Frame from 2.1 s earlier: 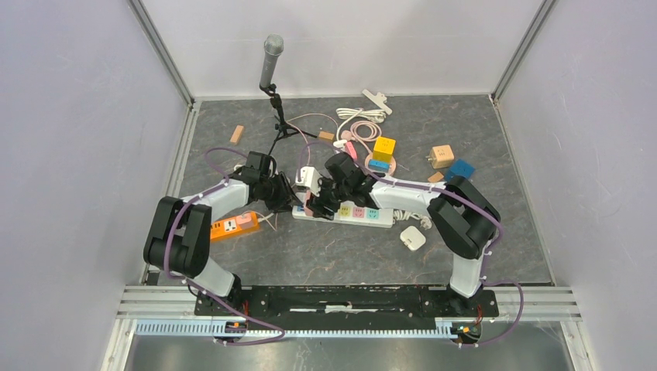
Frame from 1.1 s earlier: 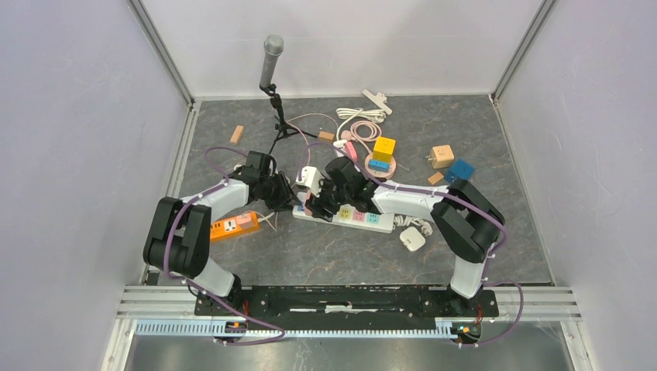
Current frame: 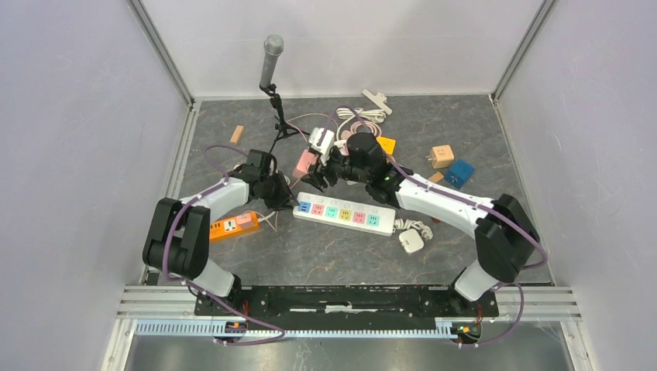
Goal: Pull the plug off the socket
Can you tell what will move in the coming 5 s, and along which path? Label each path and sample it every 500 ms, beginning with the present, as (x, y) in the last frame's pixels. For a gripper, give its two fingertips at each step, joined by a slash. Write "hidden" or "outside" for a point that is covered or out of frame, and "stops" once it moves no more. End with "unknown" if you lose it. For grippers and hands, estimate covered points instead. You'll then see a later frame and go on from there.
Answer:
pink cube adapter: (306, 165) hidden hidden (416, 197) hidden (414, 181) stops
small blue plug adapter: hidden (379, 165) (379, 165) (379, 165) (379, 165) (379, 165) (379, 165) (377, 167) (373, 172) (371, 177) (372, 179)
round pink socket: hidden (380, 167) (380, 167) (380, 167) (380, 167) (380, 167) (380, 167) (379, 169) (376, 174) (374, 179) (376, 181)
robot's left gripper: (293, 206)/(298, 203) (277, 171)/(296, 163) (238, 150)/(268, 142) (235, 158)/(264, 150) (250, 160)/(278, 155) (292, 162)/(311, 159) (305, 173)/(322, 166) (317, 178)/(333, 170) (348, 182)/(359, 178) (356, 179)/(364, 176) (361, 183)/(365, 182)
robot's right gripper: (302, 176)/(310, 158) (372, 154)/(390, 146) (410, 186)/(429, 183) (410, 198)/(429, 195) (397, 187)/(424, 180) (370, 164)/(384, 154) (368, 163)/(376, 155) (374, 166)/(376, 163) (367, 171)/(370, 169) stops

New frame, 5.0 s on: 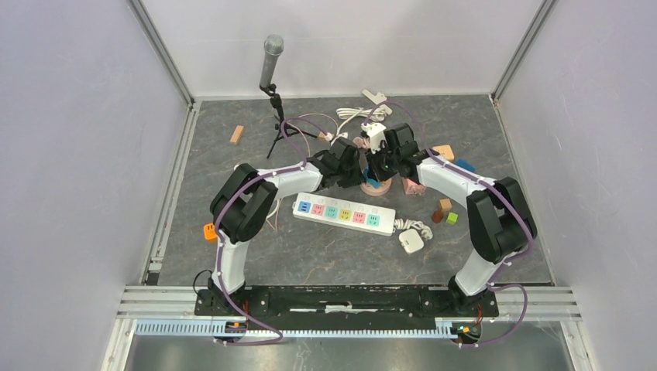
small blue plug adapter: (372, 179) (373, 179) (375, 180) (376, 180) (377, 179) (380, 151) (415, 132) (407, 151) (426, 165) (427, 166) hidden
robot's left gripper: (361, 183)/(366, 182) (362, 183)/(365, 183) (364, 184)/(367, 184) (365, 185)/(368, 184) (366, 185)/(369, 184) (367, 185)/(370, 184) (363, 192)/(377, 189) (363, 191)/(380, 188) (362, 188)/(379, 186) (352, 189)/(369, 186) (349, 188)/(366, 186)
robot's right gripper: (369, 175)/(371, 173) (368, 175)/(371, 174) (370, 176)/(373, 174) (372, 176)/(375, 174) (373, 174)/(376, 173) (378, 151)/(381, 149) (416, 128)/(419, 128) (404, 140)/(411, 140) (404, 139)/(424, 137) (385, 158)/(404, 142) (383, 179)/(399, 161)

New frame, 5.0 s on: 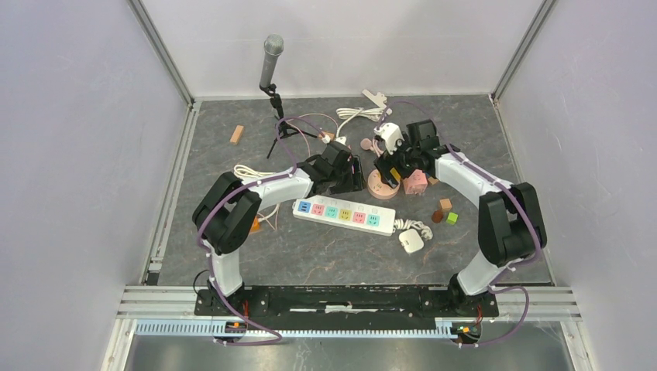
yellow cube adapter: (389, 173) (381, 174) (376, 178) (378, 176) (383, 172) stops
robot's left gripper: (349, 188)/(366, 186) (348, 190)/(365, 188) (355, 191)/(370, 187) (358, 191)/(370, 188) stops

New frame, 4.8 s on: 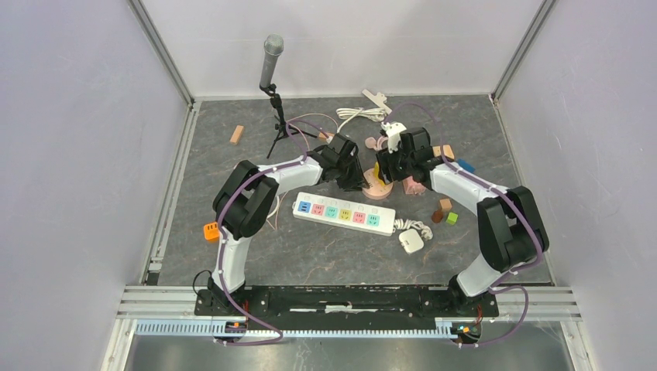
yellow cube adapter: (384, 172) (384, 172) (383, 171) (379, 163) (374, 171) (360, 211) (346, 249) (350, 239) stops
robot's left gripper: (362, 189)/(368, 187) (362, 189)/(367, 188) (362, 190)/(367, 188) (363, 189)/(367, 187) (349, 186)/(367, 182) (285, 166)/(313, 160) (246, 172)/(275, 162) (234, 181)/(263, 170) (258, 177)/(283, 167) (299, 172)/(315, 163) (323, 167)/(335, 161)
robot's right gripper: (379, 175)/(393, 168) (379, 175)/(394, 168) (379, 175)/(393, 166) (368, 166)/(383, 158) (384, 159)/(400, 152) (356, 223)/(365, 210) (348, 261)/(351, 245) (335, 239)/(345, 214) (340, 162)/(362, 149) (339, 153)/(352, 147) (347, 151)/(350, 150)

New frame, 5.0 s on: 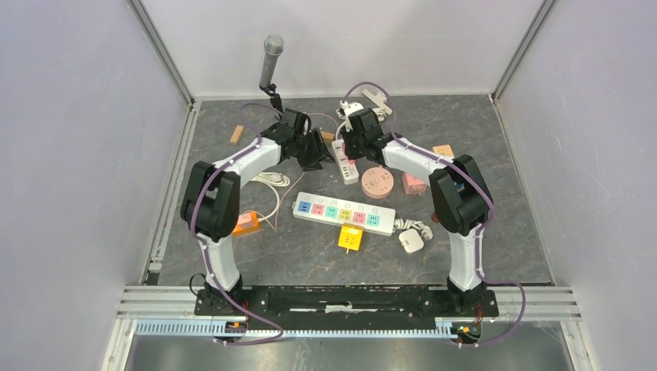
flat pink plug adapter: (349, 154) (346, 156) (345, 157) (345, 153) (357, 142) (363, 149) (365, 156) stops
robot's left gripper: (323, 167)/(334, 161) (329, 174)/(338, 170) (335, 172)/(339, 171) (335, 172)/(338, 171) (332, 171)/(338, 169) (303, 146)/(321, 141) (242, 163)/(269, 153) (215, 194)/(241, 177) (205, 214)/(226, 193) (206, 223)/(225, 201) (208, 226)/(227, 203)
robot's right gripper: (347, 151)/(350, 150) (343, 155)/(346, 155) (344, 156)/(347, 156) (344, 151)/(347, 151) (356, 141)/(360, 141) (364, 146)/(368, 146) (362, 146)/(380, 146) (305, 168)/(322, 152) (261, 222)/(265, 195) (244, 228)/(244, 207) (243, 232)/(243, 211)

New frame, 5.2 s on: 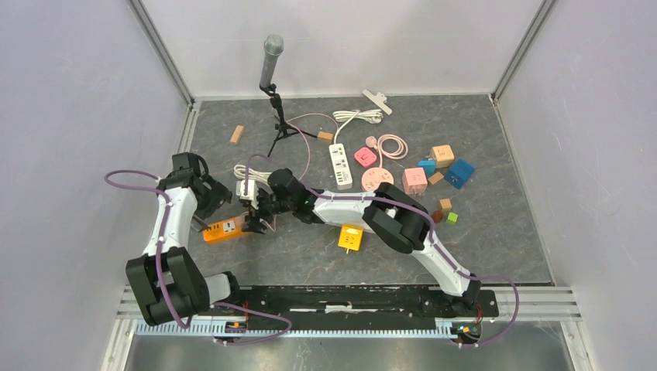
orange power strip: (230, 228) (234, 224) (245, 213) stops
small pink charger plug: (242, 221) (246, 218) (258, 208) (261, 207) (261, 204) (262, 197) (276, 179) (281, 186) stops
robot's left gripper: (208, 225)/(227, 203) (207, 222)/(225, 200) (228, 225)/(239, 210) (236, 223)/(245, 210) (238, 222)/(247, 211) (238, 222)/(247, 210) (227, 201)/(243, 182) (220, 199)/(240, 177) (216, 190)/(238, 170) (221, 169)/(245, 153) (198, 152)/(226, 137)
robot's right gripper: (242, 230)/(242, 208) (242, 226)/(242, 218) (261, 213)/(262, 205) (260, 213)/(262, 206) (259, 206)/(261, 200) (262, 203)/(264, 197) (273, 179)/(279, 174) (271, 185)/(286, 173) (277, 165)/(294, 151) (389, 131)/(420, 123) (541, 137)/(582, 156)

